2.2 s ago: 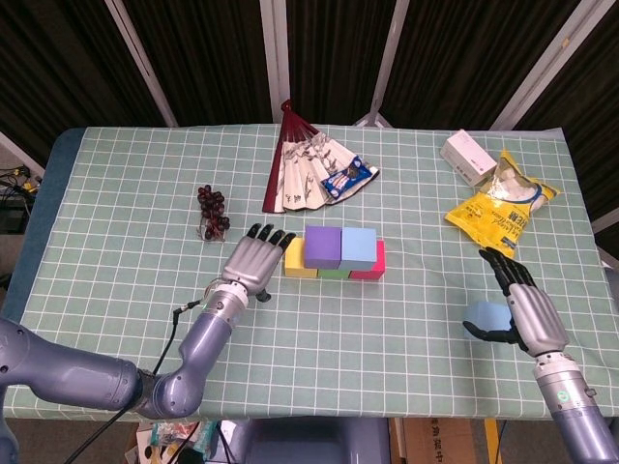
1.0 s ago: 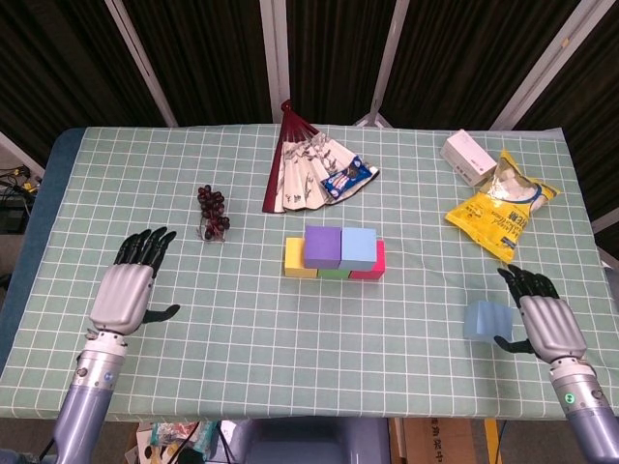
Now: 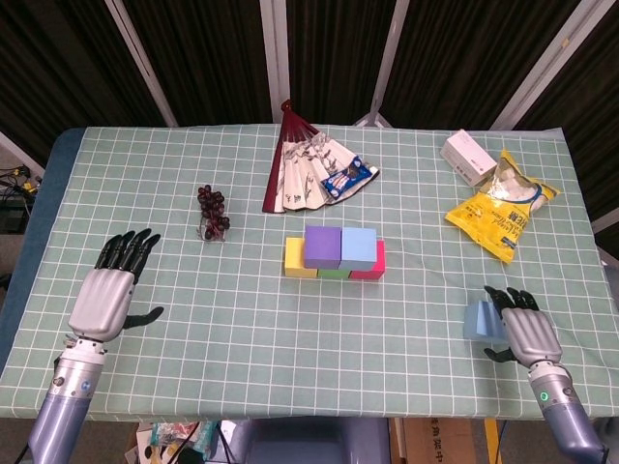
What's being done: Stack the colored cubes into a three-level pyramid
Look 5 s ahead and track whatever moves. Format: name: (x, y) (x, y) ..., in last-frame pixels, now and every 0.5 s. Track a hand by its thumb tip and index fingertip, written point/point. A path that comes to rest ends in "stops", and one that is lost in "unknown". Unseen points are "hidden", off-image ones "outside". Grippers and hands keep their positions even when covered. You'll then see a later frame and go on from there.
light blue cube: (487, 322) (486, 327) (482, 314) (469, 281) (430, 252) (376, 243) (362, 239) (347, 235) (340, 232) stops
left robot hand: (162, 308)/(160, 235) (162, 308)/(160, 235) (161, 307)/(158, 233) (158, 304)/(155, 230) (153, 302)/(149, 228) (150, 302)/(145, 229) (148, 299)/(143, 226) (145, 293)/(137, 218) (143, 290)/(132, 214) (139, 284)/(125, 208) (139, 284)/(125, 208)
right robot hand: (485, 350)/(485, 286) (484, 346)/(483, 283) (478, 331)/(482, 267) (464, 302)/(470, 230) (426, 274)/(422, 197) (374, 262)/(357, 190) (354, 260)/(339, 188) (337, 256)/(330, 185) (331, 250)/(326, 179) stops

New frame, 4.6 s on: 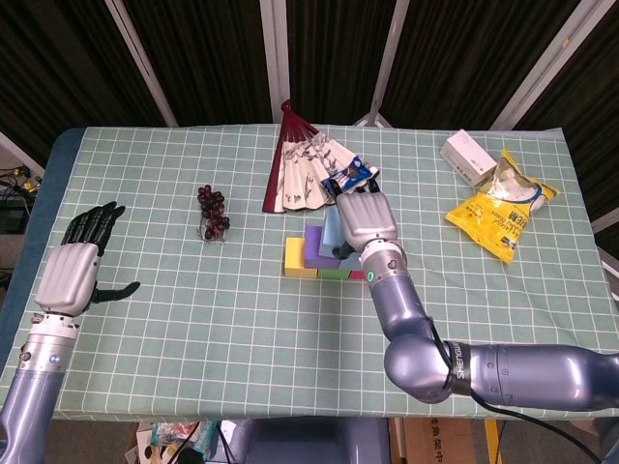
right robot hand: (335, 250)/(331, 181) (332, 252)/(326, 184) (338, 250)/(327, 182) (342, 250)/(335, 184) (342, 252)/(334, 185) (343, 253)/(334, 187) (344, 253)/(336, 187) (344, 254)/(336, 188) (344, 258)/(334, 191) (371, 259)/(361, 189) (431, 268)/(429, 194)

